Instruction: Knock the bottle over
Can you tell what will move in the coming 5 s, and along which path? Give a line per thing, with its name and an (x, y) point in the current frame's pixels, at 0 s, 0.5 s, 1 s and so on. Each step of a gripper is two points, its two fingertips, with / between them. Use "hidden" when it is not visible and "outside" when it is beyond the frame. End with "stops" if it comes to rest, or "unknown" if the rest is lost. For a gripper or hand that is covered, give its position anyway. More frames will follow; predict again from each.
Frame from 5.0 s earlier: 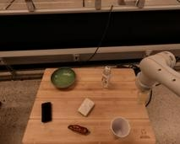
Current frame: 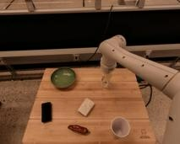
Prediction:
robot's right gripper: (106, 84)/(100, 71) (104, 83)/(100, 73) (106, 84)/(99, 70) (105, 83)/(100, 74) (104, 79)/(102, 76) (102, 79)/(101, 78) (101, 79)/(100, 78) (101, 79)/(100, 78) (104, 77)/(103, 76) (110, 73)/(109, 72) (114, 70)/(114, 69)

